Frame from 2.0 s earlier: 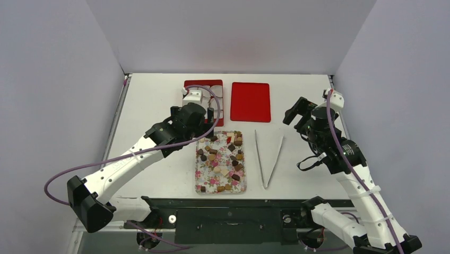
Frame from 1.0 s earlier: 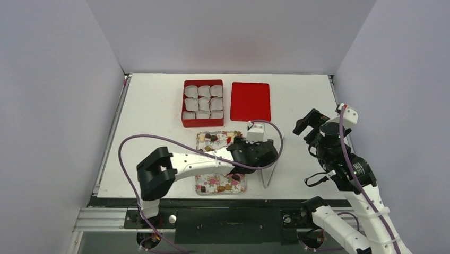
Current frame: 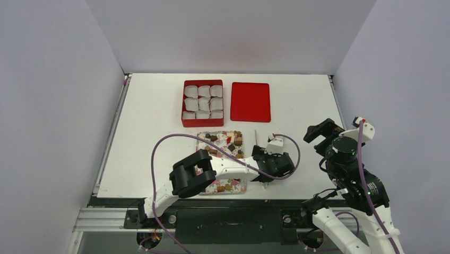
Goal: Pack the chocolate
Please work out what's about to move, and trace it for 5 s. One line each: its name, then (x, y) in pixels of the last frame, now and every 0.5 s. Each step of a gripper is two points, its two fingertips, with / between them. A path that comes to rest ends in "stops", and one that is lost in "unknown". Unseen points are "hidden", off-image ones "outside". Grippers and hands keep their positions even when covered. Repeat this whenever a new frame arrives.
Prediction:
metal tongs: (266, 159) (265, 156) (263, 151) hidden hidden (204, 136) (202, 148) (203, 154) (204, 158) (207, 159) (209, 159)
robot's left gripper: (259, 161)/(277, 165) (260, 159)/(274, 163) (260, 156)/(267, 158) (250, 135)/(258, 137) (214, 107)/(222, 106) (205, 133)/(212, 133) (202, 152)/(209, 153) (203, 158)/(211, 159) (202, 163)/(209, 164) (204, 164)/(212, 165) (206, 163)/(213, 164)
robot's right gripper: (310, 127)/(328, 139) (309, 128)/(327, 140) (309, 128)/(327, 140) (301, 120)/(320, 131) (281, 98)/(298, 109) (274, 105)/(291, 115) (272, 106)/(288, 116) (271, 108)/(288, 117) (271, 111)/(288, 121) stops

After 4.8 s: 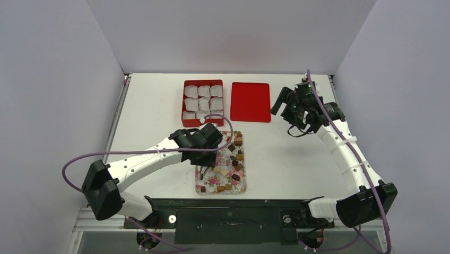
metal tongs: (210, 160) (209, 156) (206, 144) (199, 117) (196, 98) (196, 93) (197, 92) (196, 90) (199, 104) (206, 140) (212, 160)
robot's left gripper: (205, 164)/(213, 165) (207, 163)/(213, 163) (209, 150)/(215, 151) (201, 110)/(206, 110) (191, 98)/(196, 98) (193, 94)/(198, 93) (191, 95)/(199, 94) (192, 93)/(201, 92) (196, 99)/(206, 99) (205, 147)/(213, 147) (211, 165)/(219, 167)

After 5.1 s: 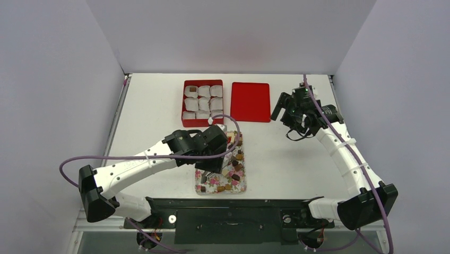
metal tongs: (213, 164) (214, 170) (214, 173) (214, 176) (214, 165) (210, 132) (206, 106) (205, 94) (206, 93) (206, 91) (208, 96)
robot's left gripper: (212, 168)/(221, 170) (213, 174)/(221, 176) (211, 180)/(219, 182) (212, 181)/(218, 183) (217, 172)/(221, 174) (211, 134)/(215, 135) (206, 104)/(210, 104) (203, 93)/(207, 93) (202, 96)/(208, 95) (203, 93)/(209, 92) (208, 95)/(215, 95)

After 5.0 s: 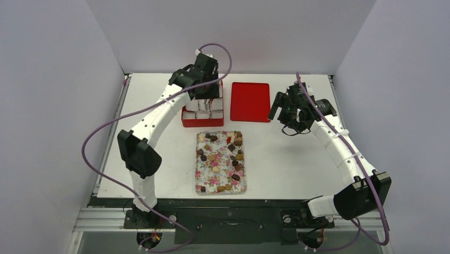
metal tongs: (208, 97) (224, 128) (224, 144) (217, 151) (207, 159) (207, 163) (208, 162) (210, 161) stops
robot's left gripper: (208, 96)/(216, 96) (225, 131)/(233, 132) (225, 149)/(232, 151) (216, 156)/(224, 157) (204, 163)/(212, 164) (201, 168)/(209, 169) (203, 167)/(211, 169) (204, 168)/(211, 169) (207, 165)/(213, 166) stops

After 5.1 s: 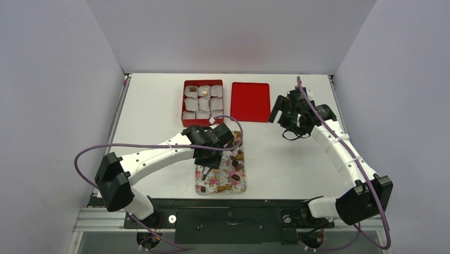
metal tongs: (212, 161) (212, 158) (212, 153) (211, 145) (209, 124) (210, 104) (212, 96) (213, 94) (211, 93) (206, 95) (199, 113)
robot's left gripper: (207, 166)/(214, 167) (209, 164)/(215, 165) (211, 160)/(216, 161) (212, 150)/(218, 152) (208, 129)/(214, 129) (208, 103)/(213, 103) (212, 96)/(217, 95) (211, 96)/(216, 95) (210, 93)/(216, 92) (205, 92)/(212, 91) (198, 110)/(206, 110)

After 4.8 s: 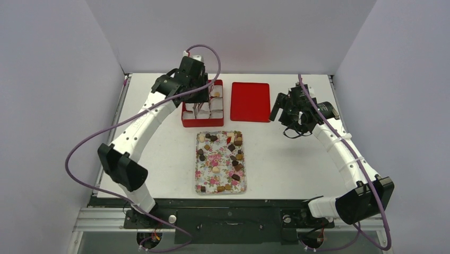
metal tongs: (199, 101) (200, 137) (196, 156) (197, 159) (198, 158) (198, 158) (198, 158) (198, 158) (197, 159) (197, 156) (196, 149)
robot's left gripper: (199, 99)/(207, 98) (200, 138)/(208, 138) (193, 162)/(201, 163) (194, 163)/(201, 164) (194, 161)/(201, 162) (193, 163)/(200, 164) (194, 163)/(201, 163) (193, 162)/(200, 162) (194, 162)/(200, 163) (195, 160)/(200, 160) (196, 155)/(200, 155)
robot's right gripper: (270, 119)/(287, 126) (263, 120)/(280, 126) stops

